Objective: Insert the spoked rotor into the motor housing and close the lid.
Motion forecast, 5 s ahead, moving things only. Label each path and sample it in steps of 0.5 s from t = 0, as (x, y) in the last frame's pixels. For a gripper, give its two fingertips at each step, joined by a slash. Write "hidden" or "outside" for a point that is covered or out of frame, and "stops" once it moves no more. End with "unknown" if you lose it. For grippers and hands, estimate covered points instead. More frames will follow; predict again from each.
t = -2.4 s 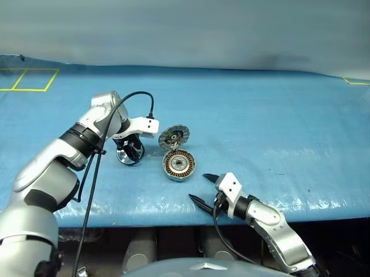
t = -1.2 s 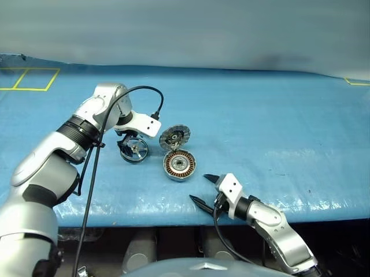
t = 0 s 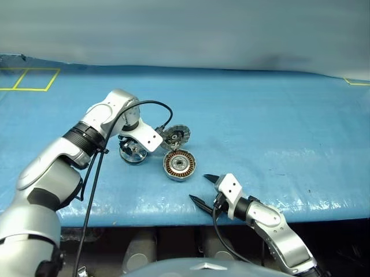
spoked rotor: (134, 151) (134, 150) (134, 148) (112, 154) (150, 171) (169, 160) (178, 158) (180, 157) (179, 158) (176, 158) (175, 160)
left gripper: (130, 155)/(134, 147) (131, 154)/(134, 148) (132, 153)/(135, 148) (112, 159)/(114, 154) (149, 178)/(150, 171) (166, 168)/(168, 162) (176, 164)/(178, 159) (177, 164)/(179, 158) (176, 164)/(178, 159) (173, 164)/(176, 159) (172, 166)/(175, 161)
right gripper: (189, 194)/(203, 175) (189, 194)/(203, 175) (190, 194)/(203, 175) (188, 194)/(203, 175) (189, 193)/(203, 175) (189, 186)/(205, 168) stops

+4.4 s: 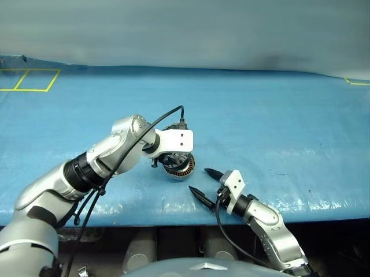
spoked rotor: (176, 158) (175, 160) (176, 162) (176, 164) (176, 165) (176, 166) (177, 167) stops
round motor lid: (175, 136) (175, 137) (177, 138) (179, 138) (179, 139) stops
left gripper: (173, 163)/(176, 158) (172, 166)/(175, 160) (172, 167)/(175, 162) (172, 169)/(176, 164) (172, 170)/(176, 164) (171, 173)/(177, 161) (172, 177)/(181, 156) (173, 181)/(178, 160) (169, 173)/(169, 170) (166, 177)/(165, 175) (164, 175)/(163, 174)
right gripper: (188, 186)/(203, 169) (188, 186)/(204, 169) (189, 186)/(205, 169) (190, 186)/(205, 169) (190, 186)/(205, 169) (190, 187)/(205, 170) (190, 187)/(205, 170) (193, 187)/(207, 171) (202, 183)/(211, 172) (195, 159)/(197, 158) (177, 159)/(178, 157)

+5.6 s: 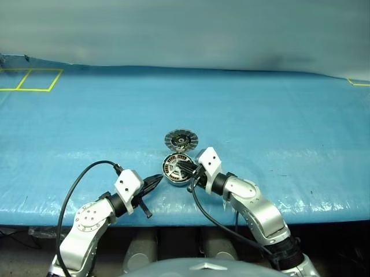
round motor lid: (182, 140) (182, 140) (182, 141) (182, 141) (182, 142) (181, 146) (178, 162) (178, 167) stops
right gripper: (176, 163)/(177, 161) (180, 162)/(182, 160) (184, 160)/(186, 158) (199, 141)/(201, 139) (193, 114)/(195, 112) (177, 135)/(179, 133) (173, 163)/(174, 161) (169, 179)/(171, 177) (169, 170)/(174, 164) (169, 171)/(183, 152) (164, 171)/(179, 150)

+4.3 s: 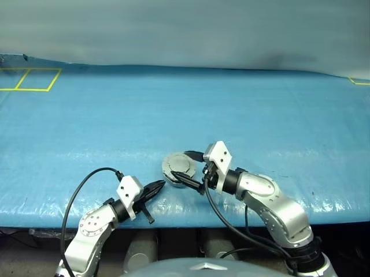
left gripper: (165, 182)/(164, 180) (164, 180)/(163, 178) (164, 179)/(163, 178) (164, 179)/(163, 177) (165, 178)/(164, 176) (165, 178)/(164, 176) (165, 178)/(164, 177) (164, 178)/(163, 177) (162, 168)/(161, 166) (161, 145)/(160, 144) (168, 157)/(166, 155)
right gripper: (171, 171)/(184, 152) (165, 171)/(180, 151) (166, 168)/(175, 156) (164, 171)/(175, 157) (164, 172)/(178, 153) (166, 170)/(178, 154) (168, 172)/(178, 155) (167, 172)/(176, 155) (166, 171)/(175, 154) (166, 172)/(175, 154) (168, 173)/(178, 156)

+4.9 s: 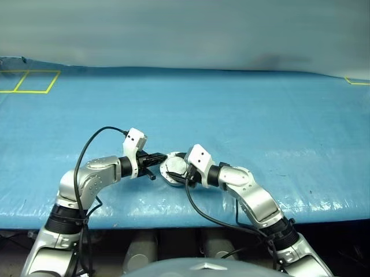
round motor housing: (176, 170) (178, 170) (180, 170) (180, 170) (181, 171) (180, 171) (178, 172) (179, 168) (184, 147) (179, 134) (168, 140)
round motor lid: (176, 167) (178, 167) (180, 167) (180, 167) (181, 168) (180, 168) (178, 169) (179, 165) (184, 145) (179, 133) (168, 138)
left gripper: (168, 156)/(166, 155) (169, 159)/(167, 158) (170, 162)/(168, 160) (170, 162)/(169, 160) (171, 162)/(169, 160) (170, 162)/(168, 160) (169, 160)/(167, 159) (160, 154)/(158, 156) (154, 143)/(153, 148) (160, 138)/(159, 146) (162, 137)/(161, 148)
right gripper: (166, 172)/(175, 155) (175, 177)/(187, 159) (184, 179)/(198, 164) (186, 166)/(194, 170) (186, 165)/(191, 177) (189, 170)/(191, 179) (188, 173)/(190, 180) (189, 170)/(191, 177) (193, 150)/(194, 158) (188, 138)/(189, 145) (178, 144)/(181, 151)

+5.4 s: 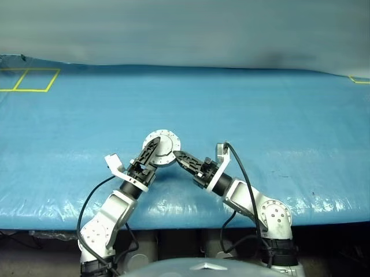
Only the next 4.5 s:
round motor housing: (162, 149) (157, 153) (150, 147) (141, 127) (134, 109) (130, 114) (128, 118) (134, 117) stops
round motor lid: (162, 147) (157, 151) (150, 145) (141, 125) (134, 106) (130, 111) (128, 115) (134, 114) stops
left gripper: (160, 137)/(159, 149) (162, 143)/(160, 152) (155, 138)/(153, 147) (146, 119)/(145, 128) (139, 101)/(138, 111) (135, 112)/(132, 119) (134, 129)/(127, 132) (144, 162)/(124, 158) (147, 161)/(123, 153) (146, 160)/(123, 152)
right gripper: (173, 151)/(176, 159) (173, 152)/(176, 160) (176, 157)/(185, 157) (180, 169)/(197, 159) (185, 175)/(204, 163) (182, 176)/(201, 162) (181, 175)/(199, 162) (187, 168)/(207, 158) (195, 160)/(217, 150) (195, 164)/(217, 152)

